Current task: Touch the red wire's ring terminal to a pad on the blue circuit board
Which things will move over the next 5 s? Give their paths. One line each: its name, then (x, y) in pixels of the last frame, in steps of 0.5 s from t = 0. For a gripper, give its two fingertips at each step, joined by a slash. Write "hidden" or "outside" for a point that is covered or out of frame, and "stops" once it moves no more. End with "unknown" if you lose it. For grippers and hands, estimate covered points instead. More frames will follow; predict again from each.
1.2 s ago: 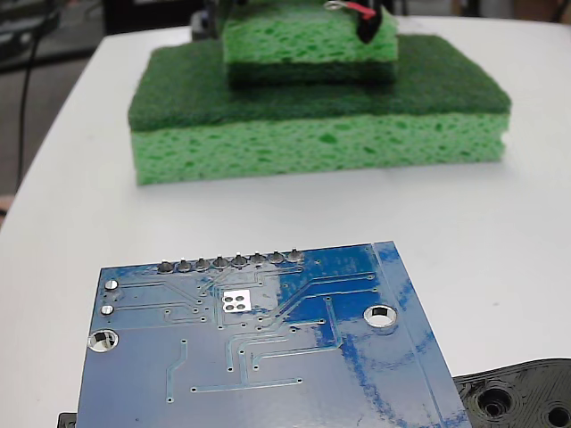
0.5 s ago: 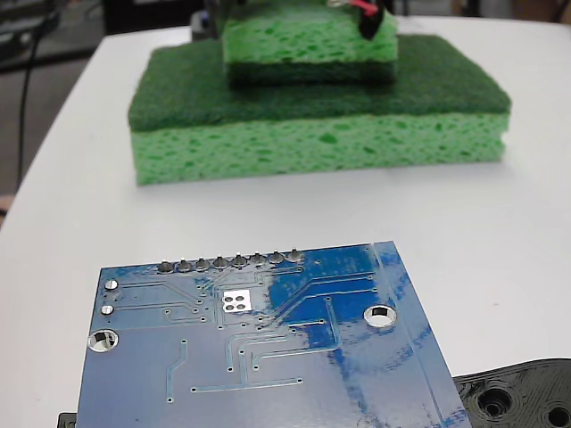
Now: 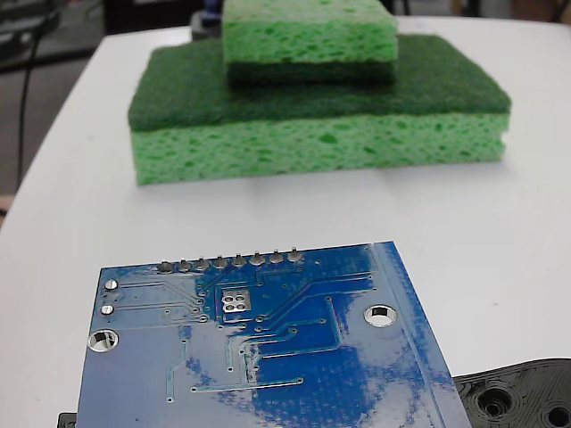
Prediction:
red wire with ring terminal: hidden hidden (293, 105) (273, 154) (261, 223) (271, 252) (279, 193) (305, 47) hidden (378, 1) (375, 4)
black robot gripper: outside outside (285, 53)/(34, 107) (267, 94)/(20, 151) (257, 152)/(14, 214) (267, 179)/(23, 241) (264, 177)/(18, 239) outside outside (377, 27)/(225, 27) (377, 32)/(225, 31)

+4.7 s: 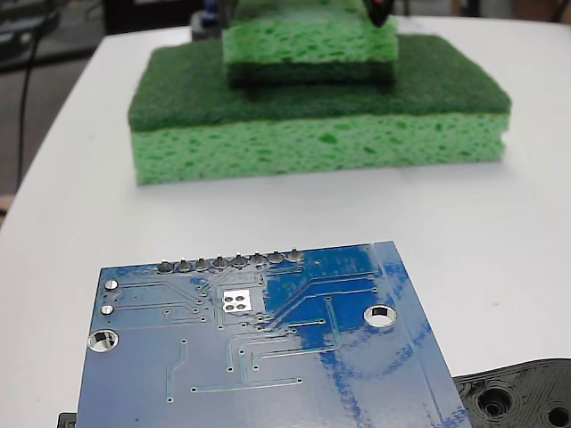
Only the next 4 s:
red wire with ring terminal: (378, 1) (373, 6) (369, 10) (369, 10) (368, 10) stops
black robot gripper: (377, 27)/(225, 27) (377, 36)/(225, 34) (377, 43)/(226, 40) stops

